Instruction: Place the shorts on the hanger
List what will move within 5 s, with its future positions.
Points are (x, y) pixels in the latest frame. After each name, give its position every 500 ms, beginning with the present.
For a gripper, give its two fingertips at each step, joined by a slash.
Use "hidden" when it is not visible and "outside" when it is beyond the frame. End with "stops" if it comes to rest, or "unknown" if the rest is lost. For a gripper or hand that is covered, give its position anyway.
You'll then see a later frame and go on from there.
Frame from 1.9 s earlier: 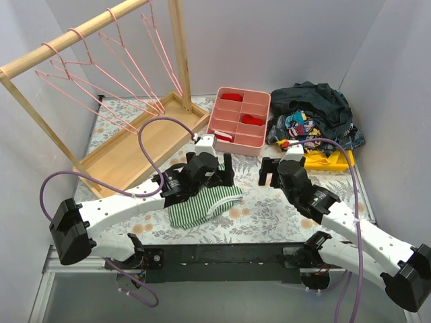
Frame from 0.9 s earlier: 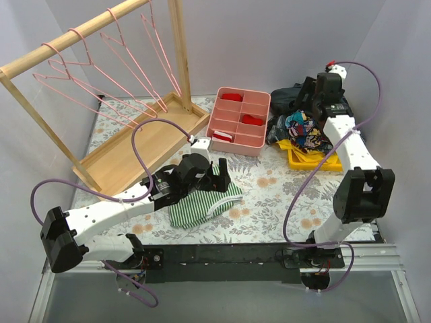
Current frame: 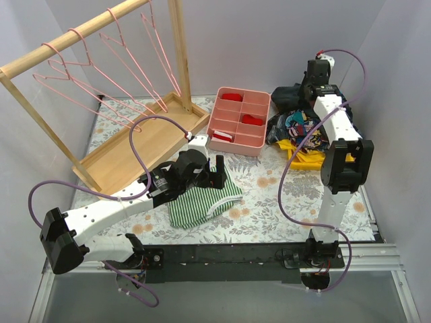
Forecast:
dark navy shorts: (312, 105) (314, 94) (299, 95) (272, 151) (261, 184) (264, 182) (265, 181) (264, 181) (264, 180) (263, 178) (252, 170)
robot's left gripper: (201, 172)/(226, 176) (203, 168)/(228, 171) (205, 160)/(230, 163) (201, 146)/(223, 151) (201, 180)/(218, 183) (208, 182)/(225, 185) (209, 187)/(223, 188) (204, 185)/(209, 185) (202, 179)/(203, 179) (202, 180)/(203, 180) (196, 159)/(197, 159)
robot's right gripper: (306, 94)/(306, 94) (325, 44)/(325, 44) (319, 26)/(319, 26) (253, 81)/(253, 81) (233, 178)/(249, 174) (236, 203)/(251, 197) (231, 212)/(247, 204) (246, 206)/(246, 206) (235, 202)/(248, 198) (239, 216)/(251, 211) (244, 173)/(244, 173)

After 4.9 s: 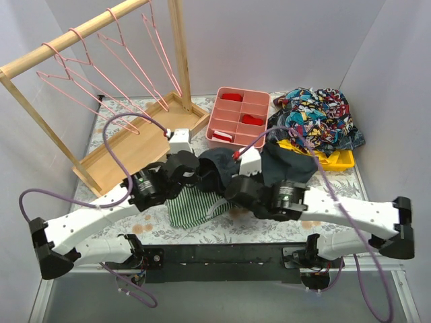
dark navy shorts: (256, 172) (224, 156) (234, 189) (231, 191) stops
robot's left gripper: (196, 166)/(198, 166) (181, 124)/(182, 124) (199, 192)/(201, 192) (205, 182)/(219, 185) (214, 114)/(231, 116) (181, 65)/(199, 62) (153, 53)/(170, 47) (159, 59)/(167, 57) (162, 53)/(164, 52) (167, 52)/(169, 51) (165, 48)/(167, 48)
robot's right gripper: (244, 182)/(244, 182) (262, 124)/(262, 124) (274, 177)/(274, 177) (260, 168)/(274, 167) (257, 163)/(275, 161) (254, 165)/(272, 163) (252, 167)/(269, 165) (252, 168)/(268, 166) stops

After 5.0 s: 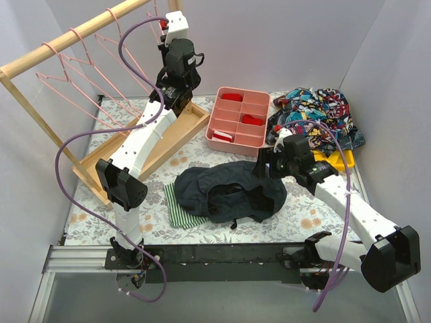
dark navy shorts: (231, 192) (231, 192) (231, 192) (231, 192) (231, 192) (231, 192) (232, 190) (236, 185) (237, 183) stops
pink wire hanger: (168, 47) (175, 50) (196, 67) (209, 128) (215, 174) (222, 196) (228, 194) (224, 184) (222, 180) stops
robot's left gripper: (165, 48)/(167, 48) (170, 50)/(172, 49) (196, 67)/(198, 66) (206, 140)/(207, 141) (203, 196)/(204, 197) (211, 200)/(212, 201) (224, 201)/(225, 202) (222, 190)/(223, 191) (210, 180)/(211, 181) (220, 186)/(221, 187) (223, 182)/(224, 183)
robot's right gripper: (253, 171)/(269, 169) (253, 172)/(269, 169) (257, 168)/(274, 166) (266, 182)/(283, 180) (267, 196)/(283, 196) (264, 201)/(278, 200) (274, 188)/(274, 188) (266, 162)/(266, 162) (269, 156)/(269, 156) (260, 150)/(260, 150) (247, 153)/(248, 153)

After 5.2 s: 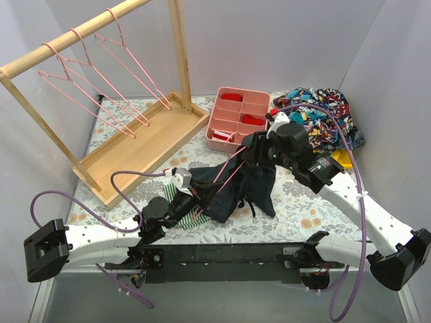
dark navy shorts: (238, 182) (239, 181) (238, 181) (235, 182) (233, 182) (232, 182) (232, 180) (233, 178) (238, 175) (244, 171) (239, 169)
pink wire hanger: (222, 176) (223, 175) (229, 176) (239, 180) (252, 188) (255, 196) (262, 196) (260, 194) (259, 182) (256, 170) (249, 163)
robot's left gripper: (223, 181)/(224, 182) (222, 182)/(223, 182) (226, 183)/(227, 184) (239, 185)/(240, 186) (247, 187)/(255, 194) (223, 182)/(235, 185) (222, 206)/(237, 210) (223, 208)/(225, 208) (216, 203)/(217, 204) (217, 198)/(218, 199) (228, 153)/(229, 153)
robot's right gripper: (242, 155)/(252, 154) (251, 146)/(264, 146) (261, 139)/(272, 144) (260, 149)/(267, 153) (263, 160)/(263, 160) (265, 166)/(265, 166) (274, 167)/(274, 167) (275, 166)/(275, 166) (277, 155)/(277, 155) (275, 146)/(275, 146) (264, 132)/(264, 132)

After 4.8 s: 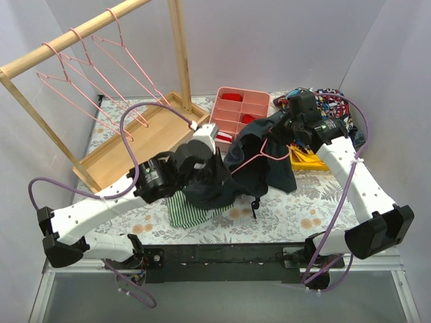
dark navy shorts: (240, 167) (237, 173) (237, 174) (238, 173) (238, 172) (240, 170) (242, 172) (236, 152) (229, 156) (222, 131) (197, 117)
pink wire hanger: (252, 160) (244, 168) (238, 171) (239, 172) (240, 172) (240, 170) (236, 162) (229, 120) (221, 119) (204, 81) (186, 59)
robot's left gripper: (229, 173)/(230, 174) (221, 172)/(222, 172) (216, 178)/(229, 181) (210, 188)/(227, 199) (208, 182)/(221, 197) (223, 185)/(225, 186) (223, 179)/(225, 180) (217, 144)/(219, 145) (213, 147)/(215, 147) (208, 110)/(210, 109) (198, 87)/(200, 86)
robot's right gripper: (266, 135)/(266, 135) (256, 154)/(256, 154) (251, 160)/(251, 160) (250, 162)/(250, 162) (250, 163)/(250, 163) (250, 157)/(254, 161) (249, 119)/(267, 129) (261, 110)/(281, 109) (270, 114)/(291, 115) (272, 119)/(294, 121) (272, 119)/(293, 122)

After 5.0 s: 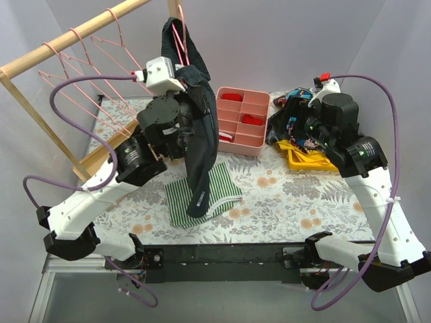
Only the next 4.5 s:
dark navy shorts: (195, 116) (204, 120) (196, 106) (182, 94) (177, 86) (171, 82) (172, 86) stops
pink wire hanger: (185, 57) (207, 57) (187, 47) (171, 37) (164, 33) (155, 28) (157, 33) (159, 37) stops
robot's left gripper: (199, 86)/(201, 85) (220, 80)/(222, 79) (201, 65)/(203, 64) (183, 53)/(185, 51) (177, 48)/(179, 46) (172, 42)/(174, 41) (175, 51)/(180, 48) (182, 64)/(203, 53) (202, 77)/(229, 70) (204, 85)/(233, 81)
robot's right gripper: (271, 119)/(293, 122) (269, 121)/(290, 123) (267, 121)/(288, 124) (263, 123)/(284, 124) (259, 125)/(280, 126) (254, 127)/(275, 127) (253, 128)/(274, 129) (252, 131)/(273, 131) (255, 134)/(275, 134) (257, 141)/(278, 141)

